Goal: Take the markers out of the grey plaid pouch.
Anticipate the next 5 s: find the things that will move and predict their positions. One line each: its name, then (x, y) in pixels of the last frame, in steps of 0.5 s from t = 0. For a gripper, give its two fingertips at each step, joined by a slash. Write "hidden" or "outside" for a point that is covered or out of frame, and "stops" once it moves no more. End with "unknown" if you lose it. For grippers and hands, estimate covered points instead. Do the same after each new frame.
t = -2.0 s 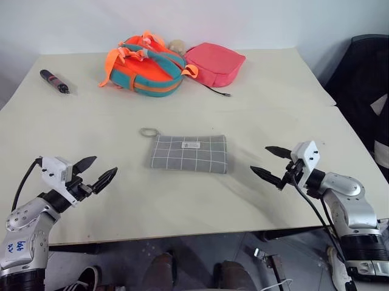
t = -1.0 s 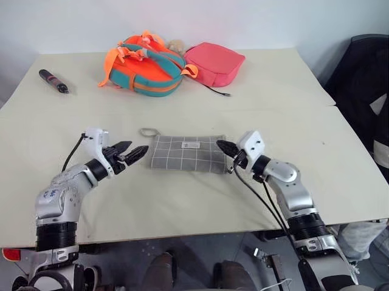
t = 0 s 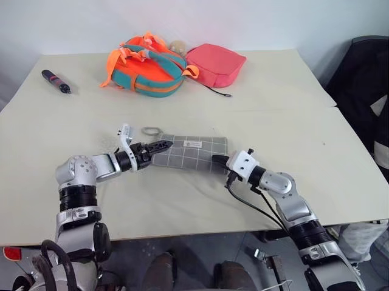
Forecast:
grey plaid pouch: (191, 153) (191, 153) (189, 153) (188, 153) (189, 155) (191, 158) (188, 164) (188, 166) (187, 159) (179, 131) (179, 141)
left gripper: (167, 152)/(173, 143) (168, 150)/(171, 147) (166, 155)/(170, 155) (165, 161)/(172, 164) (165, 167)/(173, 173) (167, 170)/(175, 178) (163, 173)/(175, 183) (156, 155)/(171, 171) (161, 160)/(166, 163) (152, 140)/(157, 141) (166, 153)/(166, 152)
right gripper: (212, 157)/(213, 163) (211, 159)/(213, 163) (220, 153)/(219, 159) (231, 146)/(227, 154) (239, 140)/(233, 150) (233, 138)/(226, 150) (221, 153)/(219, 158) (221, 152)/(219, 154) (221, 147)/(219, 149) (235, 117)/(227, 128) (222, 119)/(214, 131)

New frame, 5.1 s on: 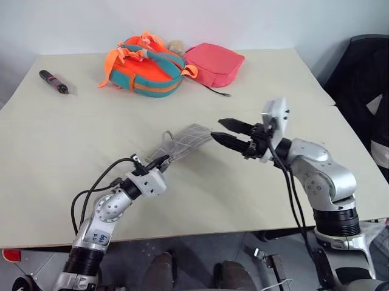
left gripper: (170, 158)/(169, 156) (176, 160)/(178, 157) (171, 157)/(173, 154) (172, 157)/(173, 154) (173, 158)/(174, 155) (174, 158)/(175, 155) (174, 159)/(175, 156) stops
right gripper: (218, 121)/(210, 133) (207, 138)/(201, 151) (207, 158)/(201, 169) (194, 168)/(189, 177) (191, 170)/(187, 177) (188, 173)/(186, 176) (191, 176)/(189, 179) (194, 175)/(191, 180) (195, 173)/(191, 181) (187, 172)/(182, 181) (187, 175)/(186, 180)

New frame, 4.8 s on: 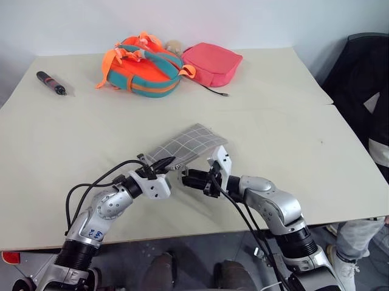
grey plaid pouch: (185, 148) (184, 150) (183, 152) (181, 156) (179, 157) (182, 154) (190, 151) (199, 149) (200, 150) stops
left gripper: (174, 159)/(176, 156) (172, 164)/(173, 161) (172, 165)/(173, 162) (166, 168)/(168, 165) (163, 168)/(164, 165) (164, 166)/(164, 163) (170, 160)/(172, 160) (175, 156)/(179, 158) (177, 157)/(181, 160) stops
right gripper: (182, 172)/(181, 179) (194, 178)/(193, 181) (205, 175)/(204, 177) (225, 166)/(224, 167) (234, 161)/(233, 164) (233, 155)/(231, 161) (218, 147)/(217, 151) (212, 145)/(213, 148) stops

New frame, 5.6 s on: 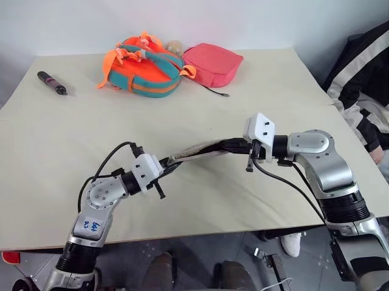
grey plaid pouch: (203, 151) (211, 153) (218, 166) (216, 164) (213, 158) (213, 162) (213, 166) (213, 168) (214, 168) (214, 167) (211, 161)
left gripper: (179, 158)/(183, 161) (187, 158)/(191, 161) (198, 176)/(200, 178) (194, 172)/(197, 174) (194, 165)/(196, 166) (194, 168)/(197, 169) (194, 171)/(197, 171) (194, 172)/(197, 172) (194, 173)/(197, 173) (195, 172)/(198, 172) (191, 167)/(194, 168)
right gripper: (211, 145)/(212, 147) (210, 150)/(210, 153) (211, 166)/(213, 169) (205, 165)/(208, 171) (202, 158)/(204, 163) (200, 162)/(202, 167) (199, 167)/(200, 171) (197, 167)/(200, 175) (196, 169)/(199, 178) (198, 166)/(201, 175) (201, 160)/(203, 165)

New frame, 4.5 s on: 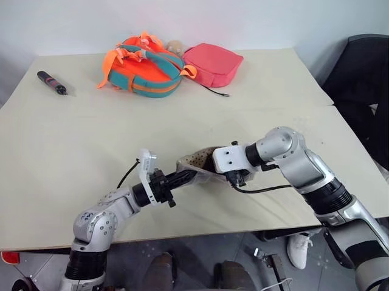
grey plaid pouch: (214, 167) (211, 161) (208, 157) (206, 155) (197, 154) (199, 154) (202, 154) (204, 154) (207, 155) (210, 157) (211, 159)
black marker with red cap: hidden hidden (214, 156) (221, 136) (262, 120) (267, 132) (261, 134) hidden (257, 135) stops
left gripper: (195, 172)/(198, 172) (191, 167)/(194, 168) (187, 164)/(190, 165) (184, 162)/(187, 162) (174, 159)/(177, 160) (177, 161)/(180, 161) (181, 160)/(183, 161) (184, 160)/(186, 161) (186, 161)/(188, 162) (190, 163)/(192, 163) (193, 167)/(196, 167)
right gripper: (198, 166)/(201, 175) (201, 160)/(203, 165) (204, 155)/(206, 160) (222, 133)/(222, 142) (264, 119)/(262, 125) (256, 127)/(255, 134) (230, 122)/(229, 131) (210, 135)/(210, 144) (206, 147)/(208, 153) (201, 155)/(203, 160) (202, 158)/(204, 163)

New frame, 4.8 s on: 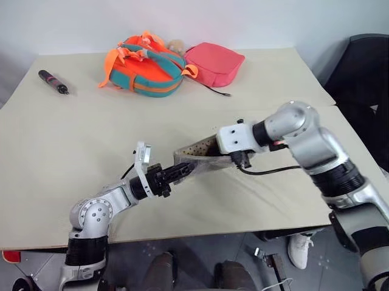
grey plaid pouch: (210, 156) (213, 164) (216, 172) (216, 169) (215, 167) (213, 164) (211, 163) (210, 164) (209, 163) (207, 162) (201, 163)
left gripper: (193, 165)/(195, 164) (194, 170)/(197, 170) (196, 175)/(198, 176) (196, 176)/(198, 176) (195, 175)/(198, 175) (193, 171)/(196, 171) (191, 171)/(194, 171) (191, 174)/(193, 174) (190, 172)/(192, 172) (189, 170)/(191, 169) (182, 170)/(184, 168)
right gripper: (202, 155)/(204, 160) (202, 163)/(204, 168) (201, 172)/(203, 176) (199, 172)/(201, 178) (196, 169)/(201, 179) (198, 161)/(202, 174) (195, 164)/(197, 172) (191, 170)/(193, 175) (195, 164)/(198, 170) (195, 162)/(198, 168) (189, 163)/(193, 171)

